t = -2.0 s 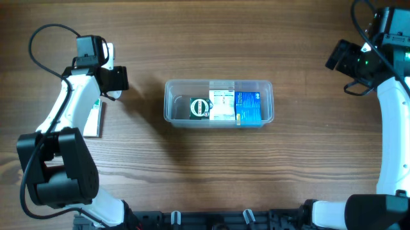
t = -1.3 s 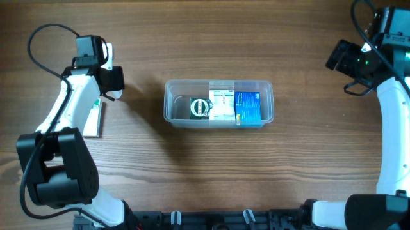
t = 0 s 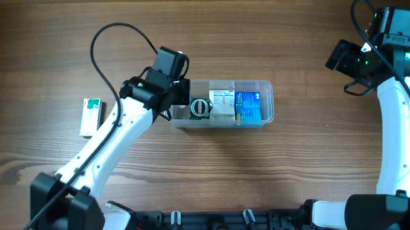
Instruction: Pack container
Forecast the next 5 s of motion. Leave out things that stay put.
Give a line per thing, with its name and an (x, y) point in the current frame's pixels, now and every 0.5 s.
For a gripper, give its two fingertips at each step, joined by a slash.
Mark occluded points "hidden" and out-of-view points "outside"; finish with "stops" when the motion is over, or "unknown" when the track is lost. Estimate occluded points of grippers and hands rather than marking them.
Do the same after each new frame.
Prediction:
robot's left gripper: (174, 89)/(182, 89) (171, 92)/(178, 92) (172, 93)/(180, 92) (175, 95)/(182, 95) (169, 96)/(188, 94) (160, 81)/(180, 79) (74, 107)/(108, 90) (72, 113)/(103, 102) (83, 119)/(111, 111) (90, 119)/(106, 115) (87, 108)/(96, 106)

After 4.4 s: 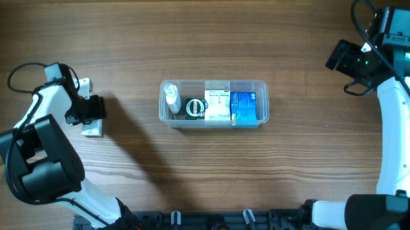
slim white and green box: (93, 117) hidden hidden hidden hidden hidden (241, 107) stops
robot's left gripper: (89, 119)/(107, 114) (91, 116)/(102, 113) (114, 52)/(126, 54) (230, 83)/(238, 93) (235, 96)/(238, 111) (235, 110)/(235, 110) (235, 119)/(235, 119) (234, 120)/(234, 120) (226, 106)/(226, 106) (128, 40)/(158, 35) (62, 74)/(103, 58)

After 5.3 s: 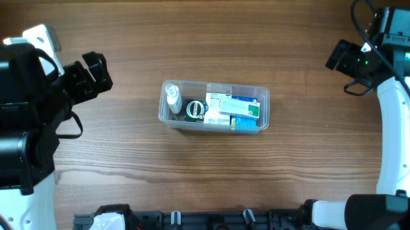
robot's left gripper: (62, 74)/(103, 58) (53, 84)/(97, 68) (92, 119)/(126, 115) (105, 123)/(136, 120) stops
robot's right gripper: (334, 59)/(370, 75) (334, 59)/(370, 75) (334, 59)/(370, 75) (334, 59)/(370, 75) (334, 59)/(370, 75) (347, 56)/(385, 73) (366, 111)/(409, 125) (306, 111)/(341, 111) (291, 118)/(326, 115) stops

